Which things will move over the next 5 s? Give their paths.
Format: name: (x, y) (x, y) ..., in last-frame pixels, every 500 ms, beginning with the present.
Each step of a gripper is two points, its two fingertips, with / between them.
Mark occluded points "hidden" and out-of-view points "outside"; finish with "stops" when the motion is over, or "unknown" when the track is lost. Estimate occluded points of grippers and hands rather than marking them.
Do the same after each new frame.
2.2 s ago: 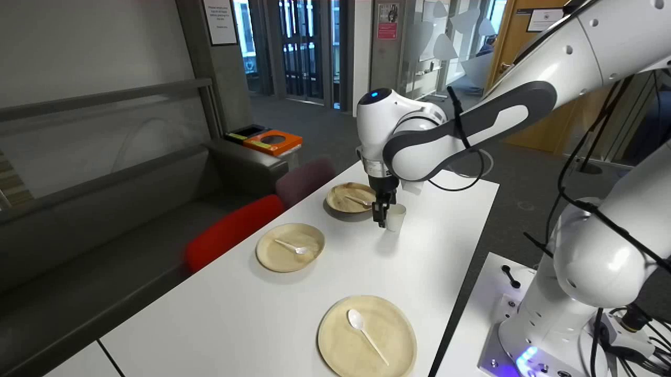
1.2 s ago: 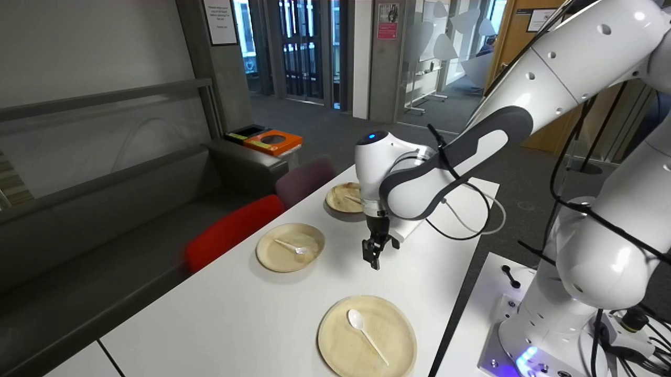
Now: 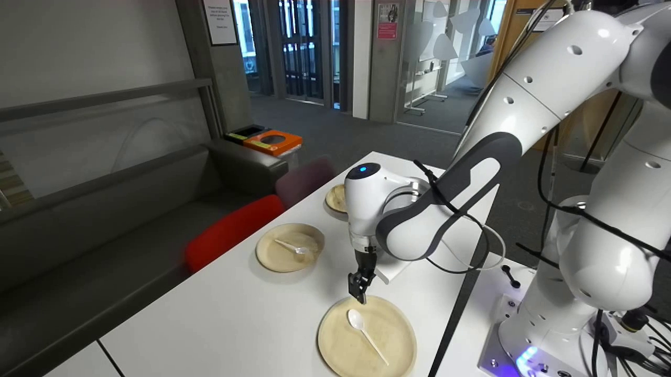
white plastic spoon: (368, 336) (368, 336) (368, 336) (368, 336) (368, 336) (368, 336) (368, 337) (369, 337) (366, 327) (361, 294) (359, 241)
gripper: (385, 280)/(363, 300) (372, 304)/(351, 327) (372, 318)/(351, 340) (371, 327)/(358, 342) (373, 323)/(355, 342) (373, 325)/(357, 342) (374, 330)/(362, 343) (369, 335)/(366, 339) (366, 328)/(364, 330) (359, 293)/(357, 295) (360, 239)/(359, 240)

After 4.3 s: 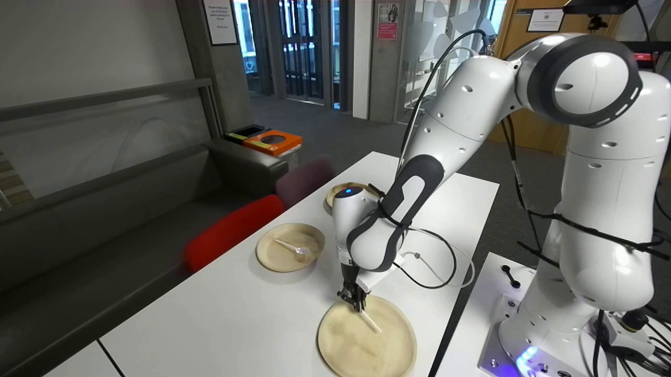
white plastic spoon: (362, 312) (359, 257) (363, 215) (357, 221) (363, 226) (364, 240) (364, 249) stops
gripper: (361, 309)/(359, 311) (360, 257)/(358, 258) (363, 211)/(362, 213) (358, 220)/(357, 221) (365, 225)/(364, 226) (366, 239)/(365, 240) (366, 249)/(365, 250) (370, 245)/(365, 250) (358, 220)/(347, 235) (341, 214)/(328, 230) (334, 218)/(315, 230)

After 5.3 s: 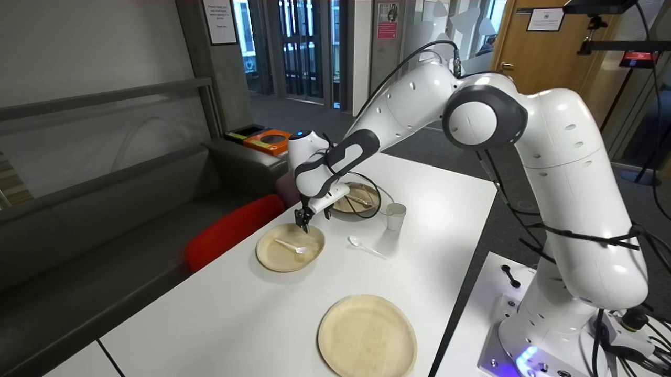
white plastic spoon: (292, 247) (292, 247) (292, 247) (292, 247) (292, 247) (295, 246) (299, 241) (306, 230) (315, 217) stops
gripper: (328, 219)/(309, 231) (317, 221)/(300, 235) (312, 226)/(296, 241) (307, 228)/(292, 243) (308, 235)/(293, 250) (304, 244)/(297, 251) (302, 244)/(301, 245) (308, 227)/(307, 228) (316, 215)/(316, 216) (321, 211)/(321, 212) (322, 215)/(322, 216)

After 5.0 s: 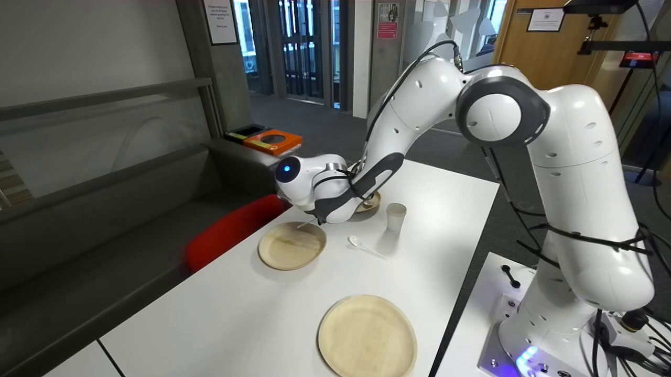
white plastic spoon: (313, 220) (331, 233) (363, 242) (383, 234) (377, 234) (371, 234) (368, 238) (370, 244) (368, 243) (364, 241) (362, 245)
gripper: (322, 215)/(322, 216) (333, 229)/(334, 230) (366, 243)/(367, 244) (380, 223)/(381, 223) (367, 204)/(368, 203) (359, 217)/(361, 217) (363, 236)/(364, 235) (369, 243)/(370, 242) (368, 243)/(369, 242) (363, 238)/(364, 237) (362, 243)/(363, 242)

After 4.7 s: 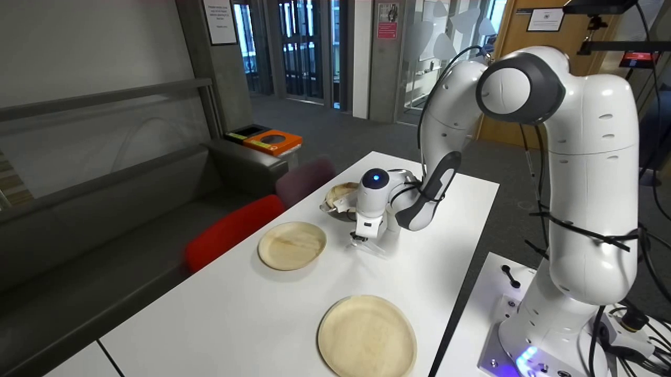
gripper: (363, 240)/(364, 240) (361, 244)/(362, 244) (360, 245)/(360, 244) (357, 246)/(363, 243) (353, 248)/(368, 239) (347, 238)/(369, 233) (343, 217)/(367, 220) (341, 191)/(361, 199) (346, 185)/(359, 196) (367, 184)/(373, 194) (374, 180)/(379, 188)

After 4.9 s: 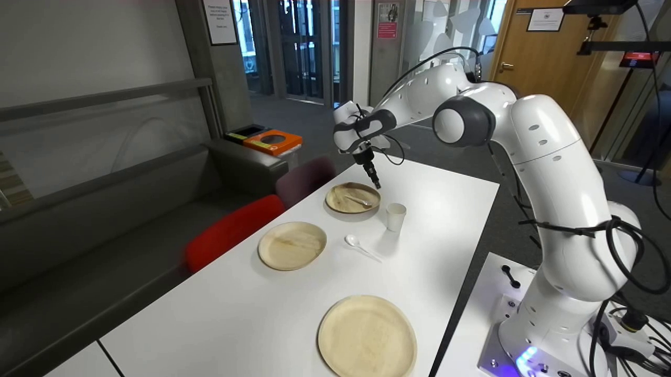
gripper: (375, 179)/(380, 188) (369, 185)/(368, 195) (369, 193)/(361, 201) (362, 185)/(350, 191) (358, 187)/(344, 194) (362, 194)/(348, 201) (365, 197)/(355, 203) (363, 201)/(362, 202) (363, 201)/(362, 201) (362, 193)/(362, 194) (368, 190)/(367, 191)

